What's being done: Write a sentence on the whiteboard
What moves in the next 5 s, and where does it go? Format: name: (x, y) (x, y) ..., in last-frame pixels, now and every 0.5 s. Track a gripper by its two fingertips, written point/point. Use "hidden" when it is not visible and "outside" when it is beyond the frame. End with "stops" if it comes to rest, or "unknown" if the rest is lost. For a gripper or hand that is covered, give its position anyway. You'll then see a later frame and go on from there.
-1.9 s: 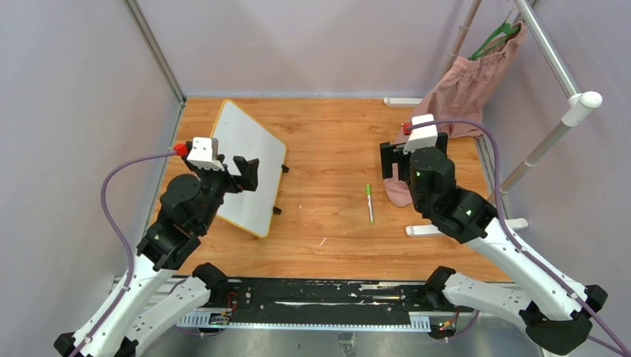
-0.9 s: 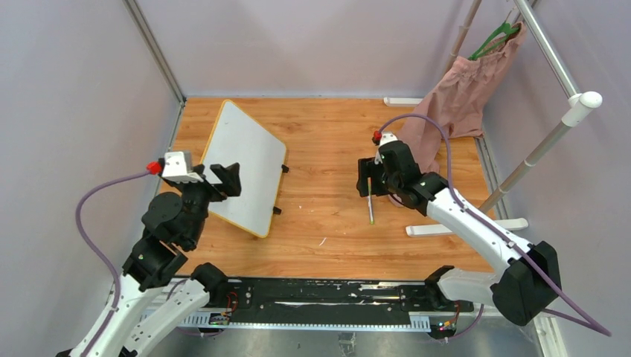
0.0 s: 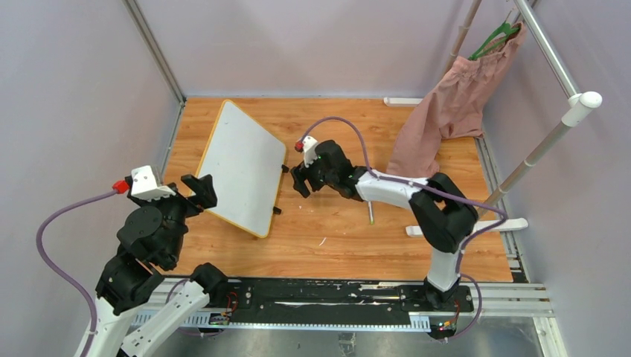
yellow-framed whiteboard: (242, 169) (242, 169) (242, 169) (242, 169) (242, 169) (242, 169) (250, 163) (276, 146) (302, 134) (311, 131) (312, 131)
robot's left gripper: (175, 183)/(209, 174) (173, 187)/(207, 178) (171, 186)/(205, 177) (173, 186)/(208, 177) (173, 186)/(207, 177) (173, 186)/(208, 177) (176, 185)/(210, 177) (187, 184)/(221, 177) (198, 182)/(231, 176) stops
robot's right gripper: (294, 187)/(308, 174) (286, 176)/(296, 163) (281, 172)/(288, 161) (284, 175)/(292, 165) (283, 173)/(288, 166) (284, 172)/(286, 169) (297, 171)/(299, 169) (325, 168)/(328, 166) (341, 173)/(345, 172) (345, 175)/(349, 175) (345, 180)/(363, 180)

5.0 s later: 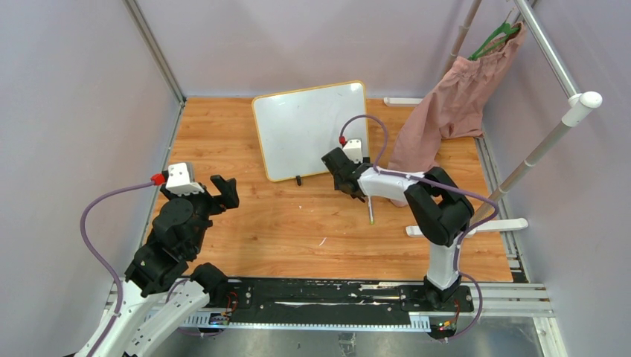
robot's left gripper: (201, 183)/(233, 178) (208, 178)/(240, 174) (239, 173)/(269, 178) (238, 172)/(268, 178) (235, 172)/(265, 177) stops
robot's right gripper: (345, 182)/(364, 181) (354, 189)/(375, 185) (366, 206)/(382, 205) (367, 209)/(376, 208) (363, 209)/(378, 207) (348, 181)/(363, 179) (342, 179)/(355, 177) (340, 175)/(351, 174) (343, 173)/(348, 172) (345, 175)/(348, 174) (352, 189)/(355, 188)

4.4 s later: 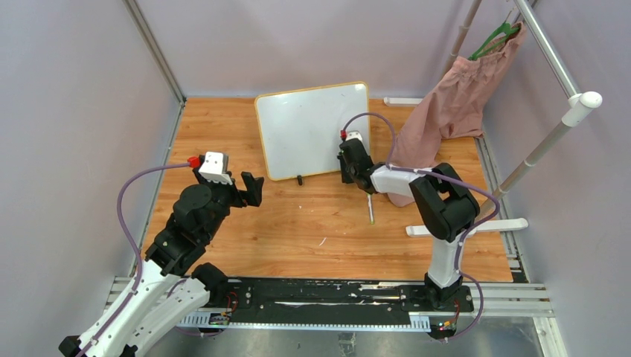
yellow-framed whiteboard: (314, 131) (317, 138) (320, 144) (323, 151) stops
white marker pen: (370, 205) (370, 205) (370, 205) (370, 205) (371, 205) (372, 205) (374, 212) (377, 216) (355, 207) (333, 201) (322, 198)
green marker cap: hidden hidden hidden hidden hidden hidden (372, 200) (372, 199) (348, 187) (324, 179) (313, 175)
robot's left gripper: (231, 173)/(262, 176) (232, 173)/(263, 177) (232, 173)/(263, 177) (232, 173)/(263, 177) (233, 173)/(264, 178) (233, 173)/(264, 178) (233, 173)/(263, 178) (236, 173)/(266, 178) (271, 162)/(292, 170) (304, 163)/(314, 171) (312, 168)/(317, 172)
robot's right gripper: (344, 174)/(347, 174) (351, 187)/(354, 187) (353, 196)/(356, 195) (348, 194)/(362, 191) (363, 202)/(379, 199) (370, 211)/(380, 210) (374, 214)/(374, 214) (381, 221)/(381, 221) (358, 211)/(358, 211) (330, 206)/(330, 206) (321, 199)/(321, 199)

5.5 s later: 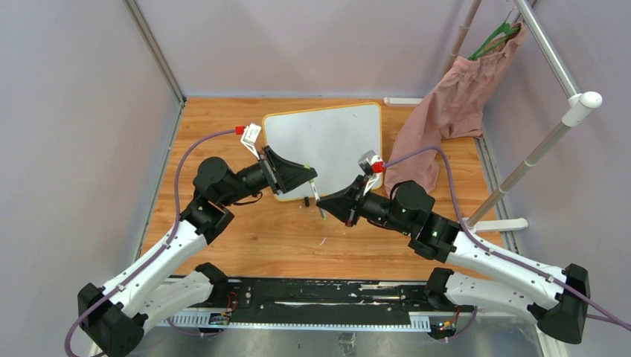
white marker pen: (317, 195) (313, 196) (306, 201) (305, 204) (313, 211) (346, 206) (371, 209) (395, 213) stops
green marker cap: (309, 172) (304, 172) (295, 177) (294, 178) (286, 168) (278, 167) hidden hidden hidden (336, 234) (338, 234)
robot's left gripper: (315, 172)/(316, 173) (311, 173)/(311, 173) (302, 177)/(302, 178) (301, 179)/(302, 180) (294, 168)/(294, 169) (286, 166)/(287, 166) (319, 223)/(321, 224) (331, 232)/(333, 233) (335, 231)/(337, 231) (333, 230)/(339, 231) (327, 222)/(339, 224)
robot's right gripper: (318, 200)/(318, 200) (307, 203)/(316, 189) (293, 204)/(298, 195) (292, 199)/(292, 199) (301, 209)/(301, 208) (336, 201)/(336, 201) (376, 205)/(377, 204) (389, 206)/(389, 205) stops

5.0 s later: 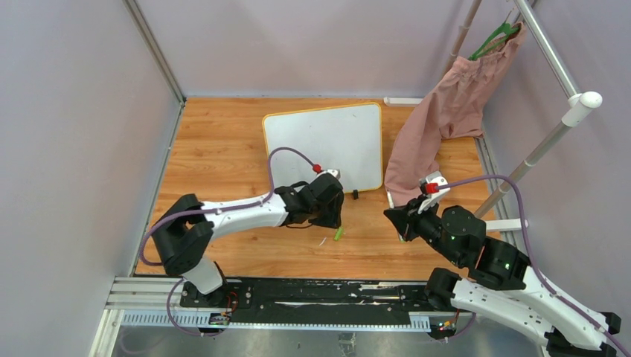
white marker pen: (396, 217) (373, 224) (348, 226) (324, 221) (321, 224) (319, 213) (310, 186) (305, 173) stops
robot's left gripper: (327, 220)/(340, 222) (302, 186)/(323, 192) (294, 194)/(304, 221) (306, 204)/(309, 228) (317, 206)/(318, 216) (313, 201)/(313, 203) (289, 164)/(289, 166) (280, 161)/(279, 163) stops
robot's right gripper: (387, 209)/(388, 208) (367, 218)/(367, 218) (329, 224)/(329, 223) (311, 223)/(312, 222) (310, 227)/(310, 227) (313, 234)/(314, 216) (321, 198)/(326, 174) (307, 182)/(313, 162) (304, 171)/(306, 163) stops

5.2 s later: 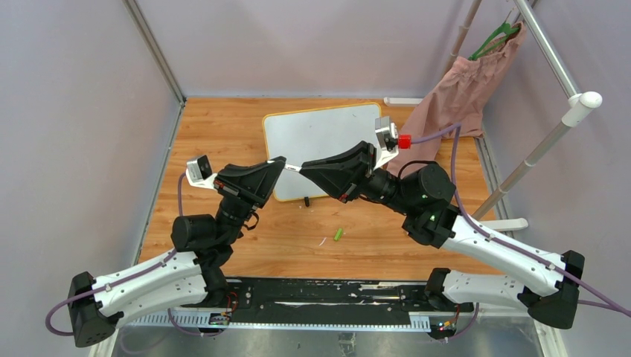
white marker pen: (304, 171) (305, 172) (308, 172) (349, 177) (361, 185) (350, 187) (335, 185) (323, 179) (321, 180) (314, 176) (310, 172)
robot's left gripper: (284, 159)/(283, 160) (285, 160)/(284, 161) (287, 157)/(278, 168) (247, 161)/(271, 169) (239, 162)/(266, 162) (254, 160)/(268, 153) (253, 166)/(267, 160) (262, 161)/(268, 157) (255, 155)/(261, 153) (262, 153)/(266, 151) (266, 155)/(269, 154)
robot's right gripper: (301, 168)/(301, 166) (299, 172)/(301, 165) (304, 170)/(305, 168) (355, 173)/(357, 171) (357, 184)/(359, 183) (341, 185)/(342, 184) (327, 182)/(329, 181) (318, 177)/(320, 176) (317, 177)/(319, 176) (311, 176)/(312, 175) (300, 164)/(302, 163)

